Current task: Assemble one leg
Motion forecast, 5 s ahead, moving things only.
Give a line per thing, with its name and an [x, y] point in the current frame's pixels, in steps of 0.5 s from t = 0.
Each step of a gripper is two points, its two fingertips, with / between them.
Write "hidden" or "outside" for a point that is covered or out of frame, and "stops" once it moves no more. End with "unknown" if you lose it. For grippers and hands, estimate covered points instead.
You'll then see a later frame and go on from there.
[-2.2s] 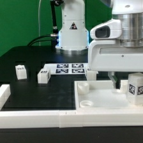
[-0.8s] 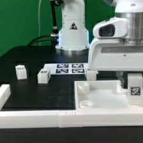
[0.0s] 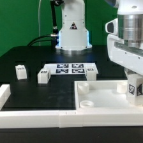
gripper: [135, 86]/[142, 91] [132, 84]/outside [126, 89]/outside [124, 91]/outside [131, 91]/[142, 90] [130, 91]/[142, 92] [133, 90]/[142, 94] [137, 89]/[142, 94] [136, 87]/outside [128, 88]/outside [123, 91]/outside

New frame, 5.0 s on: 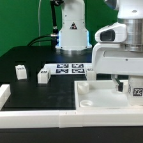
white table leg with tags: [136, 90] [136, 90] [136, 91] [135, 91] [135, 91] [135, 91] [136, 91] [136, 91] [136, 91] [135, 91] [133, 91]
gripper: [123, 91]/outside [128, 92]/outside [130, 92]/[142, 93] [131, 91]/[141, 94] [133, 90]/[138, 95] [135, 90]/[136, 95] [131, 88]/[141, 99] [124, 89]/outside [121, 91]/outside [120, 92]/outside [127, 93]/[140, 94]

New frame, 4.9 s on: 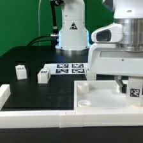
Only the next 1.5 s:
white table leg with tags: [135, 91] [129, 91] [124, 91] [121, 91]
white square tabletop: [108, 98] [105, 97] [101, 96] [99, 96]
gripper: [127, 92]/[142, 94] [125, 92]/[137, 94] [112, 90]/[126, 95] [107, 89]/[132, 97]

